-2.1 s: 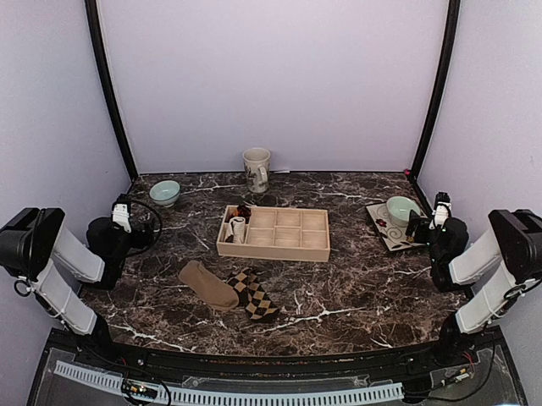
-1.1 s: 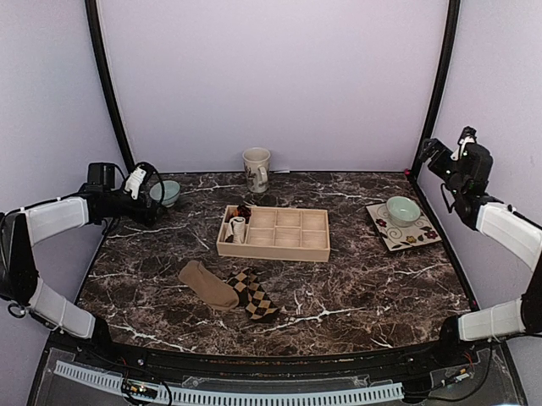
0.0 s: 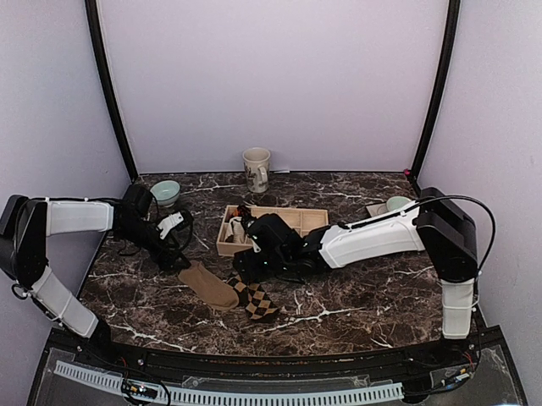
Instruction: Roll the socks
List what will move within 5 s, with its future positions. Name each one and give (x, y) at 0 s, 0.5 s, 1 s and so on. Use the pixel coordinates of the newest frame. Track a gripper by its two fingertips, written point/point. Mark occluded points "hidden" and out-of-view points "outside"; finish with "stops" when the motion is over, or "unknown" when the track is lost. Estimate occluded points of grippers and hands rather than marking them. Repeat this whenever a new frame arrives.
plain brown sock: (207, 286) (206, 285) (199, 279) (195, 273) stops
brown argyle sock: (252, 293) (253, 295) (255, 296) (260, 290) (234, 251) (231, 235) (257, 253) (266, 266) (266, 264) stops
robot's left gripper: (179, 246)/(189, 265) (188, 254)/(195, 270) (184, 256)/(187, 262) (179, 223)/(187, 245) (190, 236)/(192, 255) (192, 231)/(193, 249) (191, 230)/(195, 248) (205, 246)/(207, 264) (237, 252)/(238, 270) (221, 224)/(225, 240) (198, 234)/(202, 252)
robot's right gripper: (234, 265)/(258, 257) (240, 282)/(255, 278) (253, 272)/(253, 272) (250, 262)/(250, 262) (230, 236)/(230, 236) (227, 162)/(227, 162) (253, 262)/(253, 262) (262, 281)/(262, 281) (272, 290)/(291, 286) (271, 321)/(279, 297) (270, 326)/(272, 310)

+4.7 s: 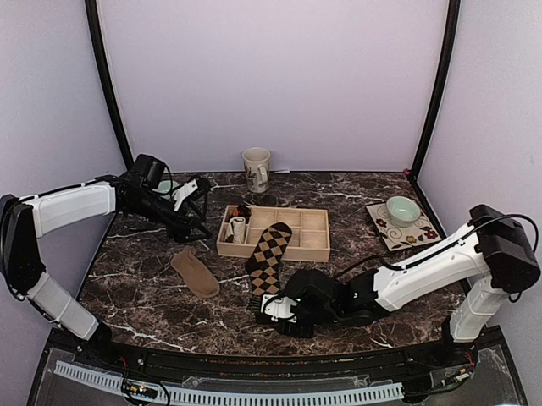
robot's left gripper: (206, 221)/(211, 237) (196, 238)/(199, 256) (175, 255)/(174, 279) (187, 277)/(182, 302) (219, 289)/(214, 307) (235, 295)/(232, 307) (235, 296)/(234, 306) (244, 295)/(243, 302) (246, 292)/(245, 300) (241, 295)/(239, 308) (241, 289)/(237, 304)
robot's right gripper: (274, 327)/(277, 306) (266, 320)/(267, 314) (259, 318)/(259, 318) (249, 306)/(249, 306) (252, 302)/(252, 302) stops

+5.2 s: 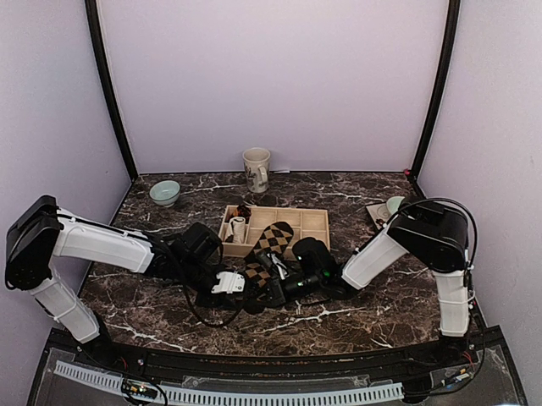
robot's left gripper: (240, 293)/(236, 308) (241, 293)/(239, 305) (240, 301)/(240, 303) (243, 296)/(243, 297) (243, 302)/(243, 303) (244, 304)/(244, 305) (243, 304)/(243, 305) (242, 299)/(240, 310) (211, 283)/(208, 301) (212, 316)/(206, 330) (232, 313)/(228, 322)
robot's right gripper: (251, 301)/(251, 301) (251, 301)/(251, 301) (251, 301)/(251, 301) (274, 305)/(278, 299) (263, 321)/(268, 308) (258, 317)/(262, 305) (254, 317)/(257, 307) (257, 310)/(257, 310) (252, 319)/(252, 319) (245, 317)/(245, 317) (248, 320)/(248, 320)

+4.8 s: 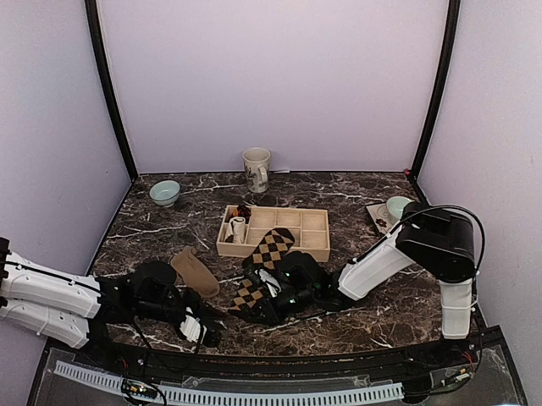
robot's left gripper: (226, 315)/(222, 326) (236, 310)/(232, 320) (230, 319)/(225, 327) (233, 317)/(228, 324) (238, 312)/(234, 319) (240, 310)/(235, 317) (240, 311)/(239, 312) (243, 308)/(242, 310) (239, 312)/(238, 314) stops
robot's right gripper: (247, 321)/(247, 321) (248, 321)/(248, 321) (248, 320)/(248, 320) (248, 320)/(248, 320) (248, 320)/(248, 320) (248, 320)/(248, 320) (247, 320)/(247, 320) (265, 312)/(271, 308) (284, 322)/(289, 308) (284, 311)/(288, 302) (252, 275)/(253, 274)

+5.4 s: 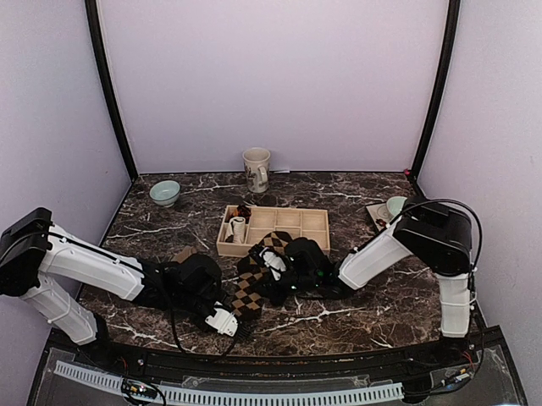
robot's right gripper: (252, 288)/(252, 288) (263, 289)/(267, 284) (249, 307)/(253, 301) (252, 314)/(256, 309) (260, 315)/(264, 309) (278, 329)/(281, 315) (263, 340)/(263, 329) (249, 336)/(249, 326) (247, 331)/(247, 323) (246, 329)/(246, 324) (246, 329)/(246, 329)

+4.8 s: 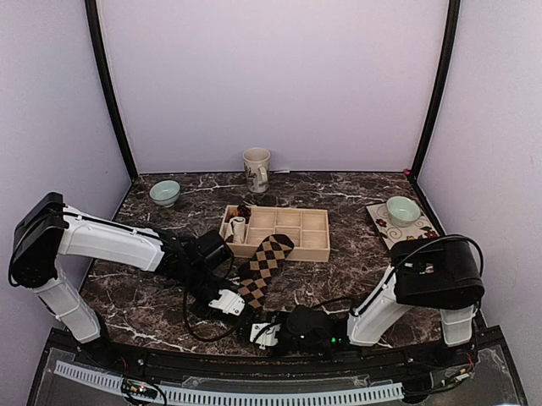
robot's left gripper: (236, 317)/(231, 324) (224, 308)/(218, 320) (218, 308)/(213, 320) (230, 317)/(225, 325) (230, 319)/(229, 321) (234, 318)/(233, 320) (233, 328)/(232, 330) (241, 328)/(239, 329) stops
robot's right gripper: (245, 327)/(245, 327) (248, 333)/(248, 333) (241, 330)/(241, 330) (240, 327)/(240, 327) (241, 327)/(241, 327) (273, 334)/(278, 319) (265, 336)/(270, 317) (255, 346)/(256, 327) (247, 338)/(248, 325) (248, 335)/(249, 323) (249, 334)/(250, 325)

